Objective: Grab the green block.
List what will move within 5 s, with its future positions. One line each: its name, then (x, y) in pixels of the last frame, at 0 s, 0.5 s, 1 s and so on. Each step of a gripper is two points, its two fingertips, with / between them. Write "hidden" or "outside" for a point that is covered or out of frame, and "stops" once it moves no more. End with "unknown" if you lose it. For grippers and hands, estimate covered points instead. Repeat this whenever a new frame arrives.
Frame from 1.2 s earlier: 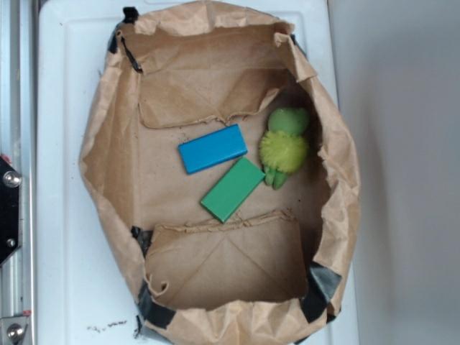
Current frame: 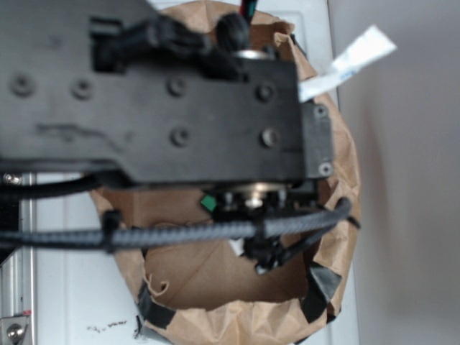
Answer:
gripper: (224, 231)/(180, 176) (245, 212)/(195, 170) (248, 208)/(199, 170) (252, 211)/(203, 172) (259, 213)/(208, 171) (259, 212)/(210, 171) (263, 207)/(219, 171) (262, 206)/(222, 172) (258, 205)/(221, 171) (252, 204)/(217, 171) (245, 202)/(215, 174)

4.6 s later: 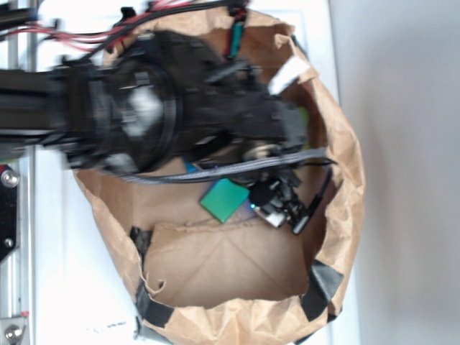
green block: (233, 189) (233, 189) (233, 189) (240, 203) (248, 216) (256, 229) (244, 223) (227, 211) (211, 199) (213, 164) (212, 149)
green plush toy: (285, 145) (285, 145) (285, 145) (287, 147) (289, 149) stops
gripper: (251, 204)/(216, 171) (243, 201)/(214, 175) (241, 201)/(216, 180) (250, 213)/(225, 192) (260, 225)/(233, 204) (270, 238)/(242, 217) (260, 229)/(234, 206) (245, 214)/(222, 191) (230, 200)/(211, 175) (235, 172)/(219, 140) (234, 160)/(220, 125)

